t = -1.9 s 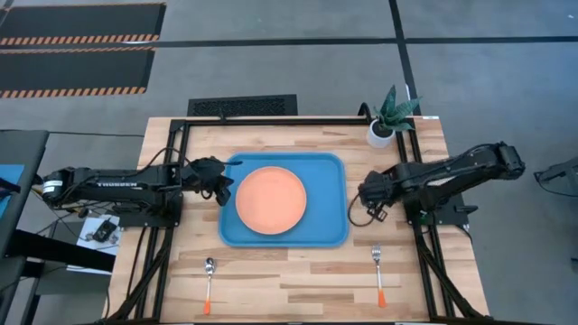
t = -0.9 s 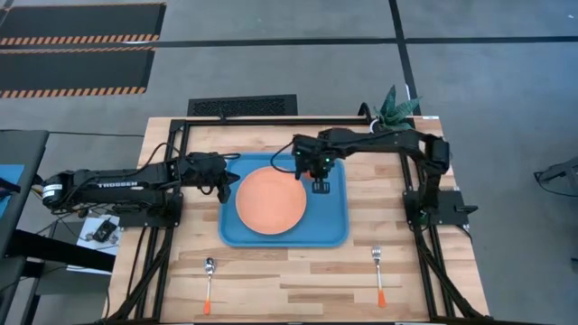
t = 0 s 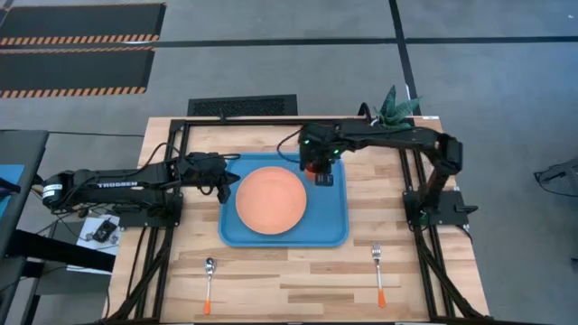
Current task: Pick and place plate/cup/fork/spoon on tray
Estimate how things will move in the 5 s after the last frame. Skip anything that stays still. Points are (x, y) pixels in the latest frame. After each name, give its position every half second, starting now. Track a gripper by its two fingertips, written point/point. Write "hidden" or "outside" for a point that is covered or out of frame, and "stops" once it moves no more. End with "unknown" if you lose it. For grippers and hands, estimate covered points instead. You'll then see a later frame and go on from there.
orange cup: (314, 167) (314, 167) (314, 167) (314, 167) (314, 167) (314, 167) (314, 167) (312, 166) hidden (252, 154) (238, 161)
robot's left gripper: (240, 178)/(240, 178) (244, 177)/(244, 177) (262, 179)/(262, 179) (290, 181)/(290, 181) (311, 173)/(311, 177) (318, 171)/(318, 178) (316, 171)/(315, 178) (310, 172)/(310, 172) (291, 152)/(291, 152) (245, 159)/(245, 159) (243, 165)/(243, 165)
robot's right gripper: (315, 170)/(315, 162) (323, 168)/(323, 167) (328, 176)/(328, 175) (331, 182)/(331, 181) stops

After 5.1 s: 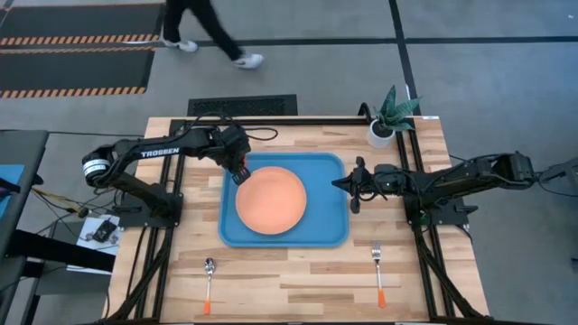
robot's left gripper: (243, 166)/(243, 166) (245, 168)/(245, 168) (244, 166)/(244, 166) (244, 163)/(246, 165) (243, 160)/(244, 162) (241, 156)/(242, 159) (248, 180)/(248, 180) (239, 184)/(239, 184) stops
robot's right gripper: (332, 183)/(332, 182) (332, 183)/(332, 182) (332, 183)/(332, 182) (332, 183)/(332, 182) (332, 183)/(332, 182) (331, 183)/(331, 182) (330, 179)/(330, 179) (333, 197)/(333, 197) (352, 222)/(352, 222) (360, 255)/(360, 255) (375, 266)/(379, 266)

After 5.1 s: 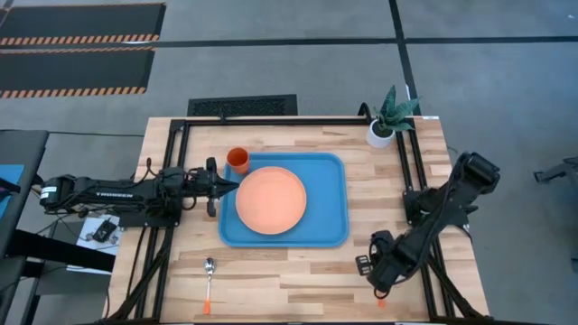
orange-handled fork: (378, 276) (378, 276) (376, 272) (361, 250) (347, 228) (328, 204) (318, 193) (317, 190) (315, 193) stops
robot's right gripper: (376, 267)/(382, 266) (377, 268)/(384, 267) (375, 272)/(379, 271) (374, 271)/(375, 271) (358, 244)/(359, 243) (326, 199)/(327, 199) (314, 193)/(315, 193) stops

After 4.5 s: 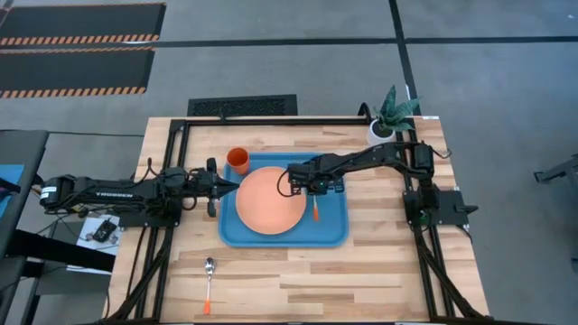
robot's left gripper: (240, 186)/(240, 186) (240, 186)/(240, 186) (240, 186)/(240, 186) (240, 186)/(240, 186) (240, 186)/(240, 186) (240, 187)/(240, 187) (239, 198)/(239, 198) (230, 222)/(230, 222) (203, 256)/(203, 259) (208, 255)/(209, 263) (214, 261)/(213, 269)
robot's right gripper: (313, 192)/(314, 192) (314, 192)/(316, 192) (312, 192)/(318, 191) (312, 192)/(318, 191) (316, 186)/(322, 185) (329, 190)/(331, 190) (312, 196)/(313, 196) (320, 196)/(321, 196) (320, 202)/(320, 202) stops

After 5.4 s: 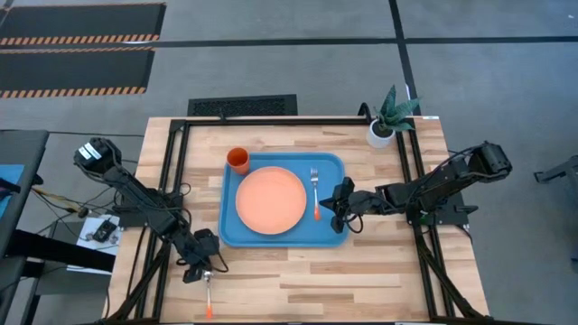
orange-handled spoon: (209, 289) (233, 275) (265, 227) (275, 220) (284, 215) (285, 214) (287, 214) (291, 212) (301, 207) (331, 196) (329, 194)
robot's left gripper: (212, 267)/(211, 268) (229, 255)/(229, 255) (255, 209)/(255, 209) (272, 194)/(272, 194) (275, 194)/(275, 194) (275, 194)/(275, 194) (277, 193)/(277, 193) (277, 194)/(277, 195) (267, 182)/(268, 187) (250, 192)/(250, 194) (240, 197)/(240, 198)
robot's right gripper: (320, 203)/(320, 203) (320, 205)/(320, 204) (315, 205)/(315, 204) (297, 204)/(300, 200) (282, 212)/(287, 206) (280, 212)/(284, 207) (281, 210)/(283, 207) (282, 209)/(283, 208) (299, 204)/(300, 204) (328, 193)/(328, 192) (327, 191)/(327, 191)

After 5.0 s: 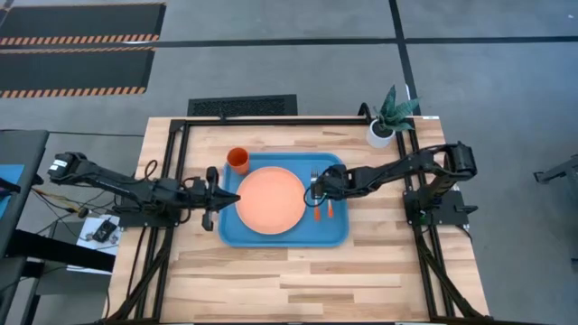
robot's left gripper: (240, 197)/(240, 198) (240, 198)/(240, 198) (240, 198)/(240, 198) (240, 197)/(240, 198) (240, 197)/(240, 198) (240, 197)/(240, 198) (240, 199)/(240, 199) (238, 217)/(238, 217) (238, 236)/(238, 237) (238, 238)/(238, 239) (238, 241)/(238, 241)
robot's right gripper: (327, 191)/(327, 191) (329, 191)/(330, 191) (329, 190)/(330, 190) (329, 191)/(330, 192) (329, 191)/(332, 191) (330, 190)/(334, 190) (329, 187)/(331, 187) (318, 204)/(318, 203) (330, 229)/(330, 229) (338, 234)/(338, 234) (344, 238)/(344, 238)

